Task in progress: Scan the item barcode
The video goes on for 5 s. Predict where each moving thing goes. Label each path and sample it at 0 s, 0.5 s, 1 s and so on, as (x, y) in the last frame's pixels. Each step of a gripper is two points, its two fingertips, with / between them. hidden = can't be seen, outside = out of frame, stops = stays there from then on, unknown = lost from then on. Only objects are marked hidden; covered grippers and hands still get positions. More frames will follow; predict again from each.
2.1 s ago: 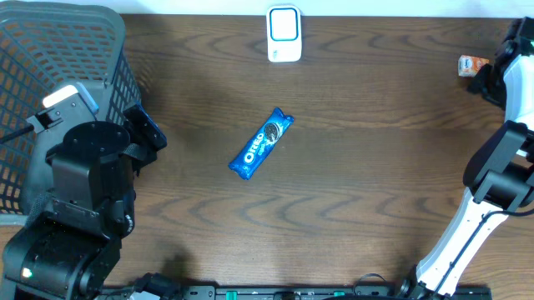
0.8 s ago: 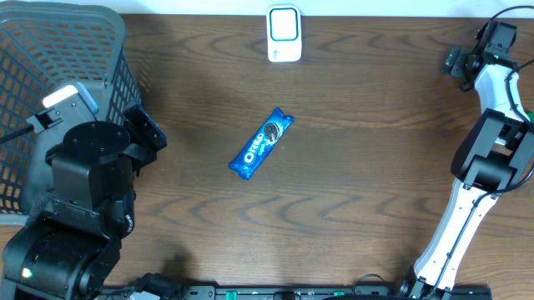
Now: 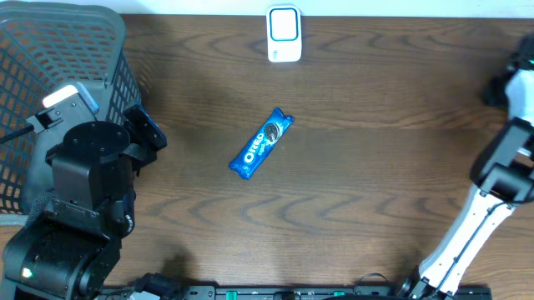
blue Oreo pack: (261, 143) (261, 143) (261, 143) (261, 143) (261, 143) (261, 143) (260, 142) (259, 134) (258, 117) (252, 100) (241, 83)
robot's right gripper: (497, 101)/(519, 108) (511, 54)/outside (349, 62)/(387, 62) (247, 122)/(287, 123) (237, 151)/(272, 163) (237, 132)/(268, 146) (250, 135)/(268, 145) (255, 132)/(256, 132) (257, 129)/(257, 129) (252, 103)/(252, 103) (241, 71)/(241, 70)

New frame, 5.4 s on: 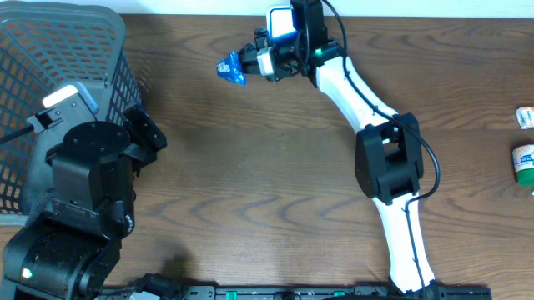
blue Oreo pack: (231, 68) (208, 84) (204, 82) (229, 62) (255, 42) (267, 34) (259, 43) (262, 52) (264, 62) (362, 86) (453, 111)
robot's right gripper: (225, 69)/(225, 68) (201, 83)/(201, 82) (200, 86)/(200, 86) (238, 82)/(239, 82) (255, 38)/(255, 38) (275, 19)/(275, 19) (258, 37)/(258, 37) (259, 35)/(259, 36) (264, 56)/(264, 56) (359, 104)/(359, 104) (465, 105)/(465, 105)

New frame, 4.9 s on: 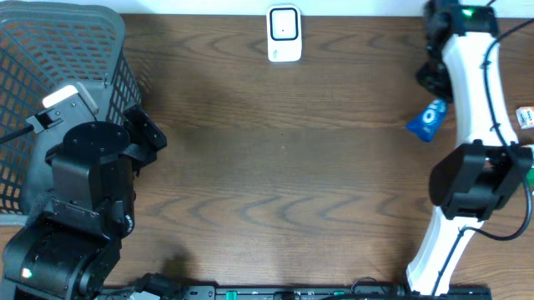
blue Oreo pack: (441, 106) (502, 133) (504, 141) (506, 149) stops
robot's right gripper: (450, 98)/(451, 98) (505, 119)/(522, 132) (475, 94)/(510, 121) (484, 68)/(531, 103) (518, 133)/outside outside (491, 161)/outside (434, 155)/(474, 165) (412, 164)/(447, 176) stops

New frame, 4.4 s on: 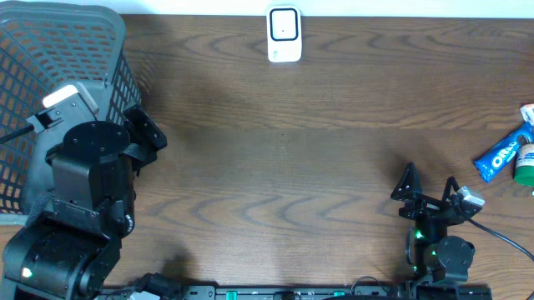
robot's left gripper: (85, 131)/(135, 104) (81, 132)/(132, 105) (117, 130)/(155, 106) (113, 166)/(140, 143) (105, 173)/(131, 153) (115, 179)/(146, 162) (116, 181)/(152, 166) (118, 180)/(154, 166) (119, 180)/(155, 166) (119, 180)/(155, 166) (126, 174)/(168, 169)

